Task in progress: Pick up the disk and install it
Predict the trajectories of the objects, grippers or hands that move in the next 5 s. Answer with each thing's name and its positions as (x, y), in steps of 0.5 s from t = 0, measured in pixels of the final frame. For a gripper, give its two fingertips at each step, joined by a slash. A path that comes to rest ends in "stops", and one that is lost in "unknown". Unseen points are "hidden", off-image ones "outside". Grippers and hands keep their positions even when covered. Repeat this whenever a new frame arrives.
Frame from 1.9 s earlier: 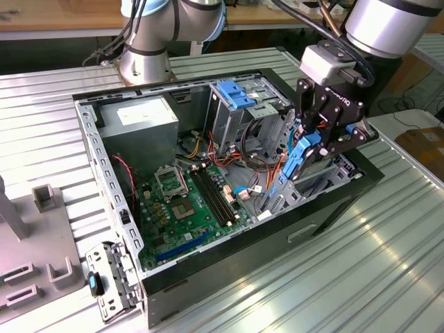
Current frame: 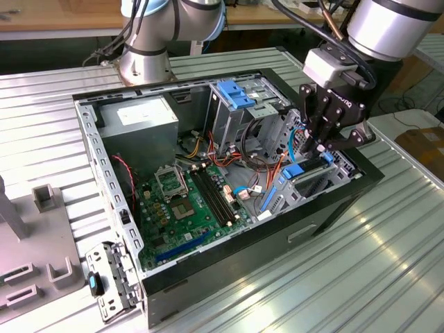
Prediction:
gripper: (309, 148)/(314, 154) (322, 148)/(322, 149) (323, 148)/(323, 148) (323, 148)/(323, 148) (328, 146)/(328, 146) (334, 143)/(334, 143) (335, 134)/(335, 134) (334, 132)/(334, 132) (336, 129)/(336, 129) (334, 124)/(337, 126) (333, 119)/(339, 124)

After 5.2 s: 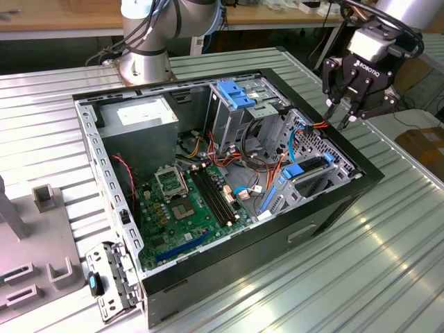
gripper: (330, 117)/(341, 125) (328, 117)/(341, 125) (326, 118)/(340, 125) (325, 119)/(340, 125) (323, 119)/(338, 123) (321, 117)/(335, 121) (320, 117)/(334, 121) (320, 118)/(333, 120) (321, 120)/(335, 122) (322, 121)/(335, 122) (327, 123)/(333, 123)

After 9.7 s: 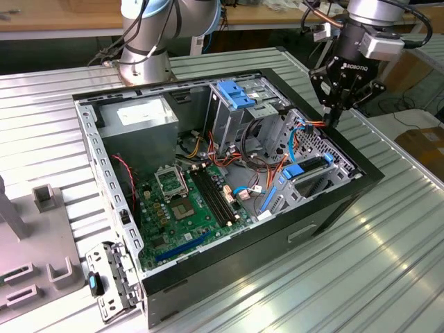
black SATA power cable connector: (329, 126) (327, 126) (326, 127) (325, 127) (323, 127) (321, 128) (318, 129) (318, 132) (318, 135) (319, 139) (319, 141)
gripper: (328, 122)/(332, 122) (327, 122)/(331, 123) (326, 122)/(330, 123) (324, 122)/(328, 124) (323, 123)/(327, 124) (323, 124)/(326, 125) (321, 126)/(324, 127) (323, 129)/(326, 131) (321, 131)/(324, 133) (321, 135)/(325, 137) (321, 136)/(324, 138)

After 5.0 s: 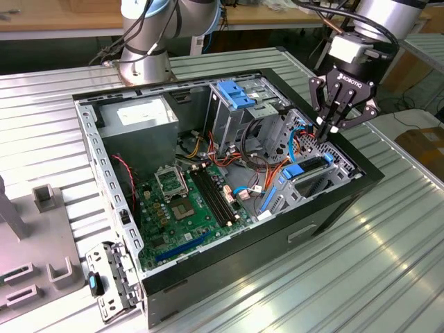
black SATA power cable connector: (319, 141) (318, 141) (317, 143) (317, 145) (316, 145) (315, 147) (315, 150) (316, 155) stops
gripper: (321, 136)/(324, 138) (320, 137)/(322, 139) (320, 139)/(323, 141) (319, 138)/(322, 141) (320, 140)/(323, 142) (319, 142)/(322, 145) (321, 146)/(324, 148) (319, 148)/(322, 151) (318, 151)/(321, 153) stops

